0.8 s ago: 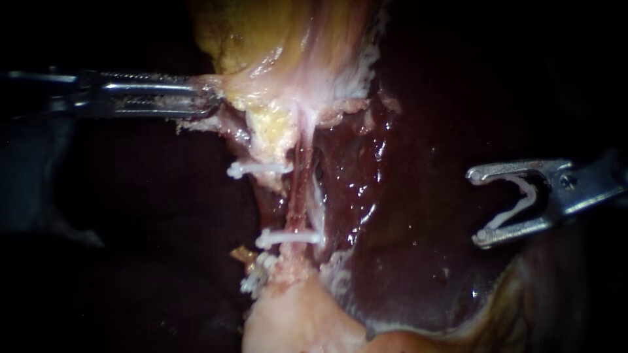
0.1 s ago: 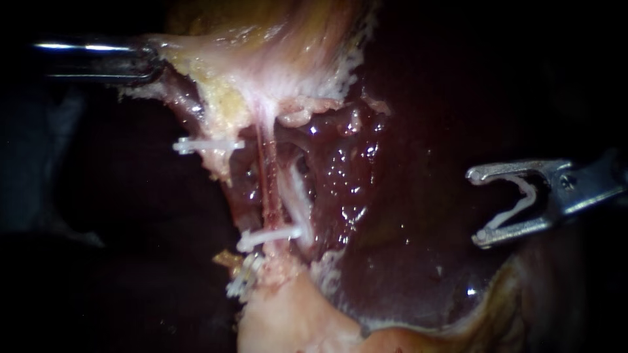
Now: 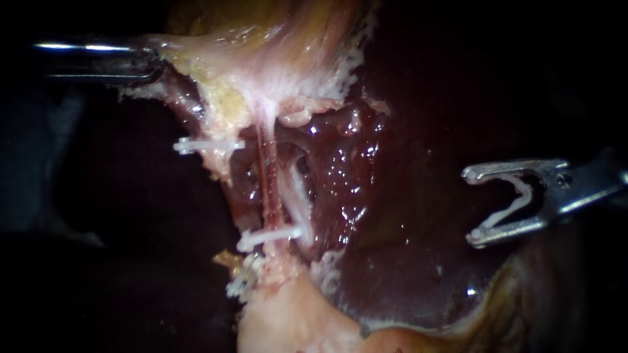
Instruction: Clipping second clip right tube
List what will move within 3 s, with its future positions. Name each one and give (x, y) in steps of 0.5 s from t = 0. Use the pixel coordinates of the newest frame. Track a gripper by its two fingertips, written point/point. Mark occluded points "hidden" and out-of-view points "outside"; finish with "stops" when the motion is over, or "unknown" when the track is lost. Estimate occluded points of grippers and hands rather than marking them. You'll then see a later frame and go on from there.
white surgical clip: (504, 202) (435, 199) (354, 202) (293, 212) (267, 231) (247, 257) (244, 267)
thin red tube: (270, 182) (270, 182) (270, 183) (270, 183) (265, 186) (252, 198) (254, 203)
right gripper: (463, 175)/(468, 239) (397, 176)/(392, 236) (325, 180)/(311, 234) (269, 193)/(252, 242) (238, 216)/(229, 263) (213, 243)/(209, 291) (207, 257)/(205, 287)

